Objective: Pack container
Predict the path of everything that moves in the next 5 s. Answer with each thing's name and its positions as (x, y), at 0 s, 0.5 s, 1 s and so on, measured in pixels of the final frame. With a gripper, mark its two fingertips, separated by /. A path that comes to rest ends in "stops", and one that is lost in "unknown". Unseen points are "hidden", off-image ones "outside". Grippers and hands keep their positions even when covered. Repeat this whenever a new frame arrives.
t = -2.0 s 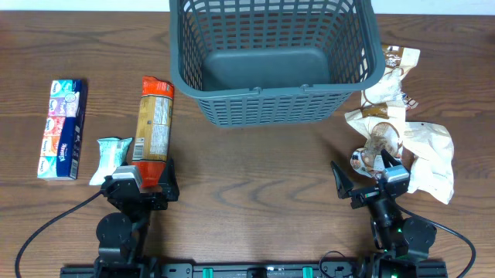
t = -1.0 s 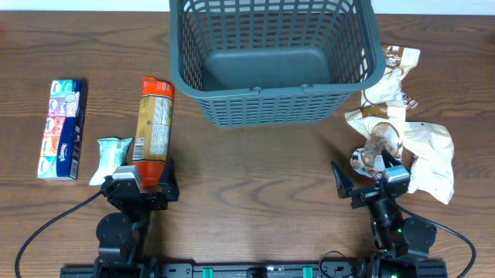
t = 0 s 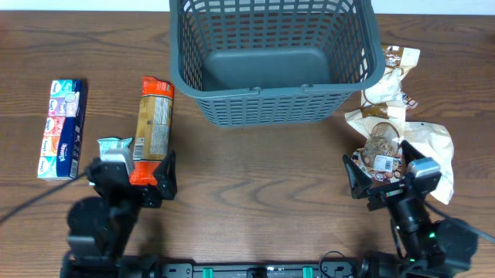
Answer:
plain white pouch: (428, 159) (428, 159) (428, 159) (428, 159) (428, 159) (428, 159) (428, 159) (428, 159) (428, 158) (428, 155) (466, 65)
robot's left gripper: (127, 152)/(170, 154) (105, 129)/(156, 126) (104, 138)/(156, 138) (114, 127)/(162, 126) (114, 124)/(162, 123) (115, 124)/(164, 123) (118, 122)/(166, 121) stops
robot's right gripper: (355, 153)/(400, 142) (362, 150)/(405, 144) (377, 138)/(424, 139) (394, 163)/(434, 183) (451, 120)/(492, 140) (440, 123)/(479, 131) (425, 141)/(461, 150) (418, 150)/(452, 158) (419, 152)/(444, 160) (434, 151)/(434, 151) (493, 61)/(493, 61)

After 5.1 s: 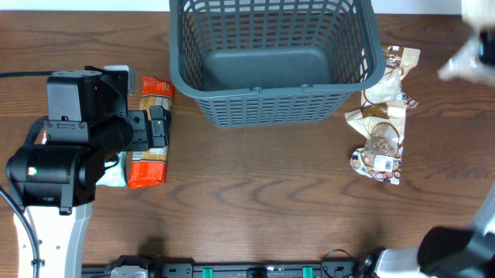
plain white pouch: (475, 43) (353, 5) (280, 38) (268, 60) (265, 76) stops
robot's left gripper: (118, 118)/(165, 117) (118, 118)/(165, 117) (118, 120)/(166, 119) (118, 123)/(166, 122) (118, 123)/(166, 122) (118, 123)/(166, 123) (118, 123)/(166, 123) (120, 128)/(167, 129) (124, 127)/(170, 128) (124, 128)/(170, 130) (124, 129)/(170, 132)
robot's right gripper: outside outside (283, 32)/(305, 27) (304, 2)/outside (474, 30)/outside (402, 109)/(442, 127) (370, 138)/(408, 153) (365, 143)/(401, 154) (367, 138)/(403, 138) (359, 145)/(393, 146) (379, 136)/(380, 136)

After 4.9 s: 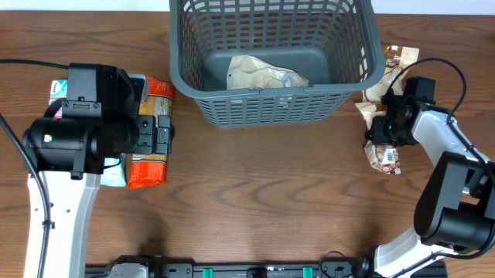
cream and brown snack pouch with barcode label: (380, 137) (380, 136) (389, 130) (395, 129) (396, 130) (407, 113) (415, 77) (400, 42) (384, 8) (346, 34) (308, 60)
robot's right gripper: (378, 136)/(380, 137) (381, 135)/(382, 135) (389, 133)/(389, 133) (400, 129)/(400, 129) (400, 132)/(400, 132) (410, 113)/(410, 113) (449, 78)/(449, 78) outside outside (304, 35)/(304, 35) (295, 62)/(315, 62)

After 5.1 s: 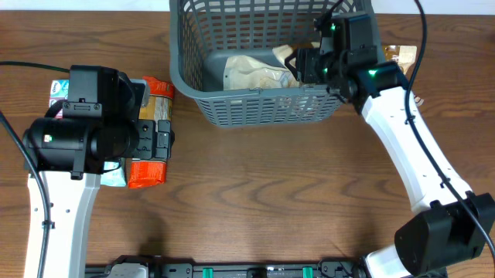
cream and brown snack pouch: (391, 83) (391, 83) (391, 83) (391, 83) (391, 83) (391, 80) (390, 76) (390, 73) (391, 70) stops
robot's left gripper: (124, 135)/(169, 138) (124, 135)/(169, 138) (120, 133)/(166, 136) (120, 133)/(166, 136) (119, 133)/(165, 136) (119, 132)/(165, 134) (119, 132)/(165, 134) (119, 132)/(165, 134) (119, 128)/(165, 129) stops
robot's right gripper: (294, 59)/(318, 59) (355, 8)/(395, 6) (442, 68)/(489, 81) (409, 78)/(449, 76) (389, 92)/(423, 87) (380, 88)/(407, 85) (392, 81)/(392, 81) (395, 79)/(395, 79) (425, 29)/(425, 29) (441, 15)/(441, 15) (436, 27)/(436, 27)

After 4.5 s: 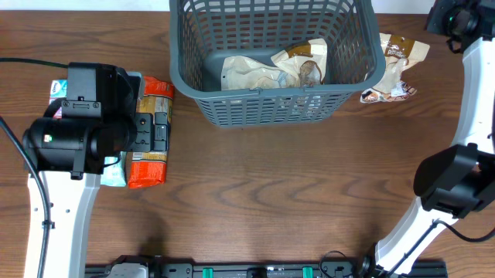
cream and brown snack pouch: (393, 68) (393, 68) (393, 68) (393, 68) (393, 68) (393, 68) (393, 68) (392, 66) (392, 64) (391, 64) (397, 52)
robot's right gripper: (440, 17)/(440, 17) (436, 28)/(436, 28) (430, 27)/(431, 27) (431, 28)/(431, 28) (398, 76)/(409, 80) (377, 93)/(410, 105) (382, 86)/(409, 93) (375, 91)/(407, 99) (387, 95)/(387, 95) (387, 95)/(387, 95) (392, 90)/(392, 90)

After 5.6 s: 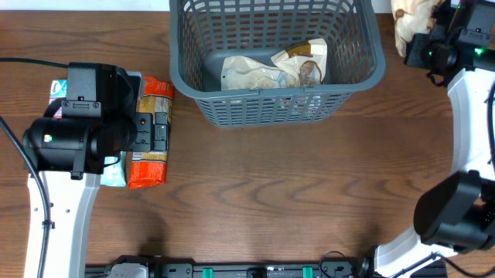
plain white pouch: (258, 77) (258, 77) (258, 77) (257, 83) (254, 87) stops
cream and brown snack pouch with barcode label: (303, 69) (303, 69) (303, 69) (306, 75) (308, 80) stops
cream and brown snack pouch: (415, 15) (419, 2) (318, 18) (276, 45) (286, 67) (288, 74) stops
robot's left gripper: (119, 127)/(165, 129) (119, 127)/(165, 129) (119, 129)/(165, 130) (119, 136)/(165, 138) (119, 136)/(165, 138) (64, 147)/(113, 132) (6, 147)/(50, 120) (1, 138)/(41, 119) (35, 128)/(66, 119) (63, 131)/(76, 128) (63, 122)/(67, 121)
robot's right gripper: (416, 47)/(416, 47) outside (312, 39)/(312, 39) (309, 77)/(310, 77) (298, 81)/(337, 67) (331, 17)/(380, 8) (411, 34)/(466, 40) (410, 52)/(465, 56) (408, 60)/(463, 64) (407, 63)/(461, 69) (407, 64)/(461, 71)

